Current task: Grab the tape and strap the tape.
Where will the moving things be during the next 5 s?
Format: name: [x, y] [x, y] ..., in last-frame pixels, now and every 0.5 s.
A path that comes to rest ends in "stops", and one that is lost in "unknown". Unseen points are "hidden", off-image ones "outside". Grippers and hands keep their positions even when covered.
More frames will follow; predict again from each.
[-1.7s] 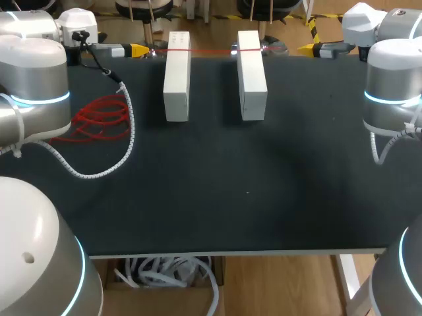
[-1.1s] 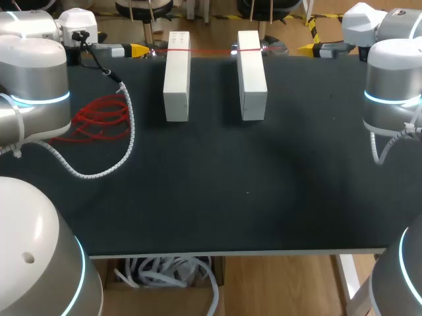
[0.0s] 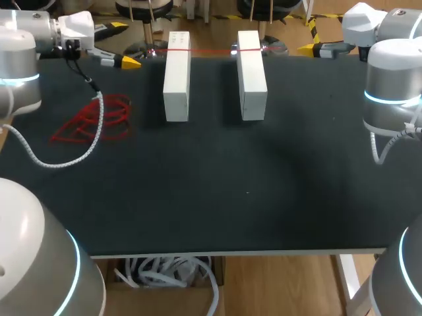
red strap: [216, 51] [216, 51] [216, 51] [216, 51] [216, 50] [216, 50] [214, 47] [222, 53] [222, 58] [223, 57] [229, 57]
robot's left gripper: [133, 44] [135, 44] [136, 46] [140, 48] [145, 50] [146, 49] [148, 48] [156, 49] [155, 44] [155, 43] [165, 41]

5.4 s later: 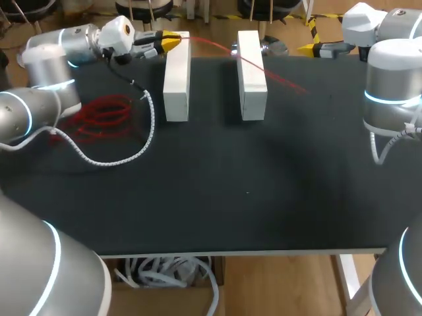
red strap: [241, 58] [248, 69] [258, 60] [268, 51] [266, 47] [262, 45] [262, 40] stops
robot's left gripper: [176, 38] [184, 44] [193, 46] [201, 49] [200, 48] [192, 39] [191, 29] stops
robot's right gripper: [320, 34] [320, 34] [320, 34] [320, 34] [320, 34] [320, 34] [320, 34] [320, 34] [323, 33] [328, 33] [332, 53]

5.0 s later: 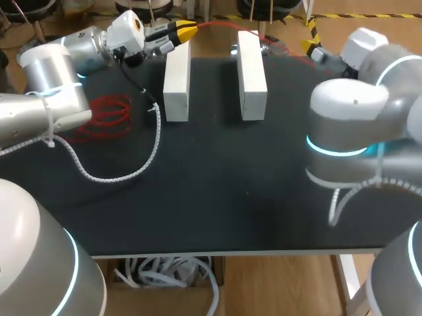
robot's right gripper: [332, 53] [332, 53] [332, 57] [336, 63] [325, 64] [330, 63] [320, 60] [317, 57] [316, 55] [317, 54] [321, 51]

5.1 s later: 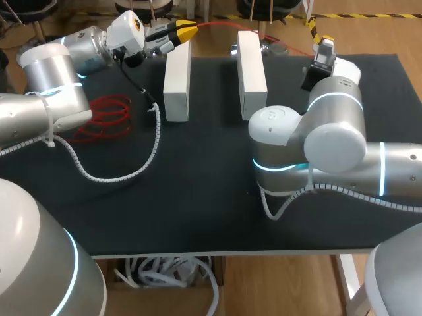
red strap: [264, 36] [266, 37] [264, 45] [266, 46] [267, 51] [269, 53] [270, 53] [271, 54] [272, 55] stops
robot's left gripper: [191, 26] [191, 26] [191, 26] [192, 29] [200, 30] [200, 28] [207, 21] [213, 22] stops
robot's right gripper: [321, 51] [323, 51] [319, 50] [323, 47] [324, 46] [324, 46] [324, 46] [324, 46] [324, 46] [326, 37] [318, 43]

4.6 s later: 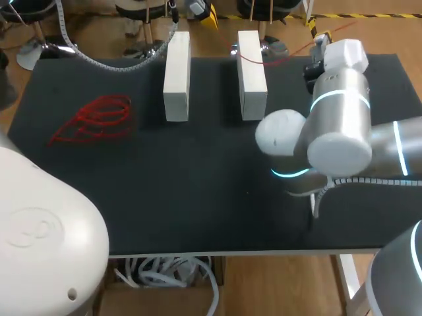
red strap: [275, 52] [274, 55] [273, 55] [269, 54] [266, 51] [262, 49] [259, 46] [256, 47] stops
robot's right gripper: [327, 36] [319, 46] [316, 47] [314, 40] [308, 33] [305, 36] [295, 24] [284, 21] [278, 35] [274, 37] [271, 36]

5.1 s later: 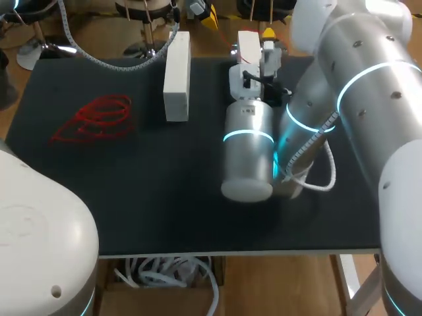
red strap: [253, 48] [253, 43] [252, 39] [246, 39] [241, 39] [240, 39] [239, 40] [237, 41] [235, 41] [234, 41] [238, 38]
robot's right gripper: [269, 33] [266, 19] [264, 21] [251, 21] [246, 21] [244, 22] [240, 23] [234, 25] [225, 26] [222, 25] [239, 30]

